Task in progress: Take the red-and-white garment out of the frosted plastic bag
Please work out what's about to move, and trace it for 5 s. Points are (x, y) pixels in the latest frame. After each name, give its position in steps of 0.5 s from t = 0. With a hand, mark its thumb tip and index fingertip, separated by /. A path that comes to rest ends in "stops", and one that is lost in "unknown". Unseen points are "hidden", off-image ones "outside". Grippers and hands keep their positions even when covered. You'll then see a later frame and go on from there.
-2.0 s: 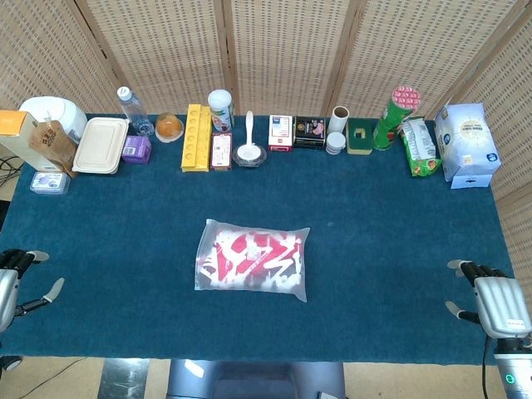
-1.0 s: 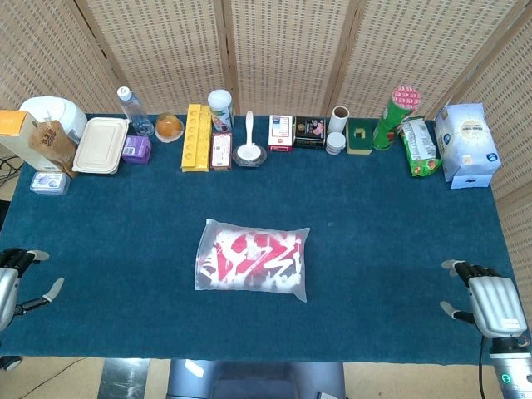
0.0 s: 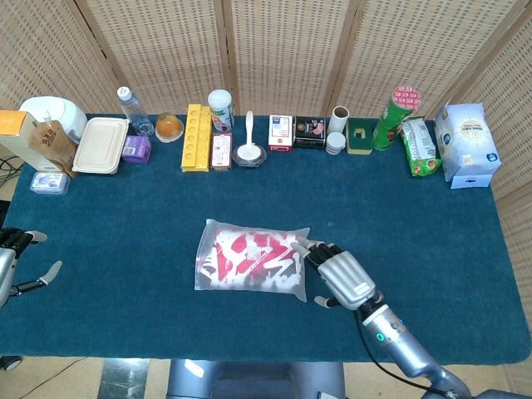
frosted plastic bag: (252, 259) (252, 259) (256, 254) (256, 254) (256, 254) (256, 257) (260, 260) (257, 266) stops
left robot hand: (61, 261)/(47, 238) (61, 259)/(47, 234) (61, 259)/(47, 235) (56, 262)/(42, 239) (53, 263)/(40, 241) (69, 266)/(58, 242) (116, 268)/(111, 240) (160, 270)/(160, 243) (183, 270)/(189, 246) (197, 267)/(204, 245) (204, 270)/(211, 250)
right robot hand: (315, 299)/(292, 244) (278, 288)/(254, 244) (287, 257)/(269, 214) (268, 263)/(248, 230) (257, 265)/(235, 235) (257, 266)/(240, 241) (275, 266)/(259, 239) (278, 270)/(261, 245) stops

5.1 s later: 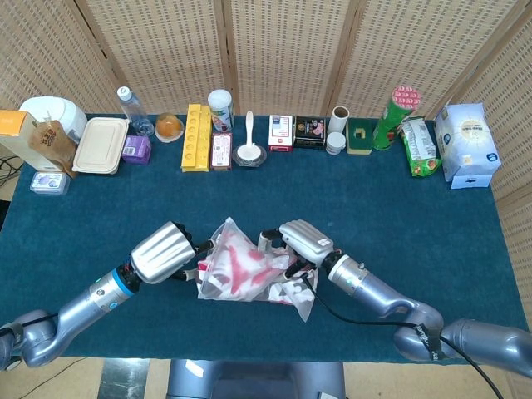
frosted plastic bag: (256, 269) (259, 269) (259, 269) (259, 270) (258, 272) (258, 273) (257, 272) (254, 272) (253, 270) (254, 262) (257, 253)
red-and-white garment: (254, 270) (257, 270) (258, 270) (257, 271) (257, 273) (257, 273) (256, 273) (253, 273) (252, 270) (253, 263) (256, 253)
left robot hand: (205, 271)/(212, 250) (201, 269)/(209, 249) (202, 269)/(210, 249) (200, 267)/(208, 247) (206, 270)/(213, 250) (210, 274)/(218, 254) (210, 276)/(218, 256) (207, 279)/(216, 258) (207, 281)/(217, 262) (208, 276)/(216, 256) (211, 268)/(219, 248)
right robot hand: (278, 273)/(261, 249) (281, 273)/(264, 249) (282, 273)/(265, 249) (282, 275)/(265, 250) (280, 277)/(263, 252) (280, 276)/(263, 252) (279, 276)/(262, 251) (276, 272)/(260, 248) (271, 265)/(255, 243) (271, 256)/(259, 236) (274, 245)/(265, 225)

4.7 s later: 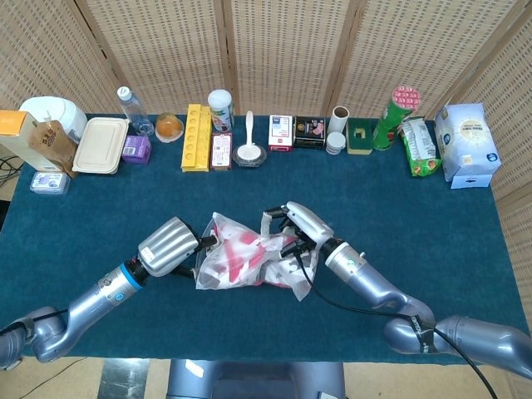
frosted plastic bag: (254, 258) (259, 248) (258, 243) (259, 247) (262, 250) (266, 251) (268, 254) stops
red-and-white garment: (254, 259) (258, 249) (257, 244) (258, 247) (260, 251) (263, 251) (265, 254) stops
left robot hand: (207, 273)/(215, 251) (214, 264)/(222, 246) (207, 253)/(214, 238) (201, 249)/(208, 238) (200, 248)/(207, 239) (203, 250)/(208, 242) (206, 252)/(210, 245) (208, 251)/(213, 244) (210, 251)/(215, 243) (213, 248)/(218, 240) (215, 245)/(221, 237)
right robot hand: (274, 252)/(264, 234) (274, 239)/(266, 218) (277, 238)/(270, 219) (281, 245)/(275, 227) (284, 251)/(279, 232) (287, 252)/(284, 233) (297, 254)/(284, 217) (307, 247)/(297, 192) (326, 250)/(317, 206) (339, 272)/(324, 247) (335, 295)/(320, 282)

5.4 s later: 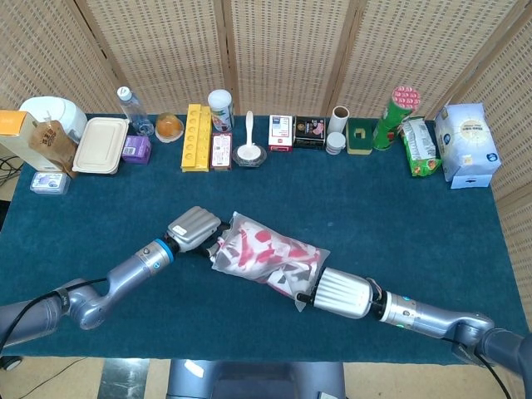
frosted plastic bag: (269, 258) (272, 258) (274, 258) (276, 258) (275, 260) (274, 263) (274, 265) (278, 265) (283, 263) (292, 260) (301, 257)
red-and-white garment: (267, 258) (270, 258) (272, 258) (273, 258) (273, 259) (271, 262) (269, 263) (267, 261) (262, 258) (251, 251) (239, 244)
left robot hand: (219, 245)/(225, 237) (223, 245)/(229, 237) (225, 245)/(231, 238) (227, 246)/(232, 238) (225, 245)/(231, 238) (222, 244)/(228, 237) (214, 241)/(219, 236) (206, 240)/(210, 235) (199, 236)/(203, 231) (185, 228)/(187, 222) (168, 219)/(170, 213)
right robot hand: (306, 296)/(300, 294) (297, 299)/(290, 302) (292, 298)/(286, 301) (293, 298)/(286, 301) (294, 301)/(288, 304) (295, 305)/(289, 308) (305, 303)/(299, 303) (316, 298)/(311, 299) (325, 293)/(320, 293) (338, 286)/(332, 285) (352, 279)/(346, 278)

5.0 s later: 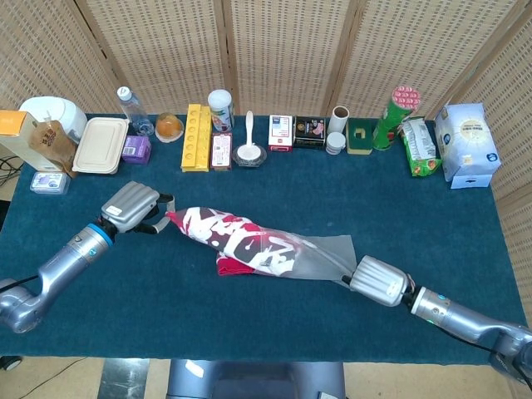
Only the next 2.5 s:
frosted plastic bag: (301, 257) (321, 254) (319, 246) (313, 240) stops
red-and-white garment: (239, 244) (214, 244) (207, 247) stops
left robot hand: (168, 219)/(170, 213) (142, 208)/(144, 202) (135, 221)/(139, 187) (132, 231)/(132, 172) (104, 241)/(93, 186) (49, 271)/(28, 225)
right robot hand: (352, 279)/(346, 278) (370, 271)/(364, 268) (377, 281)/(364, 259) (376, 292)/(362, 243) (390, 281)/(389, 235) (431, 260)/(450, 237)

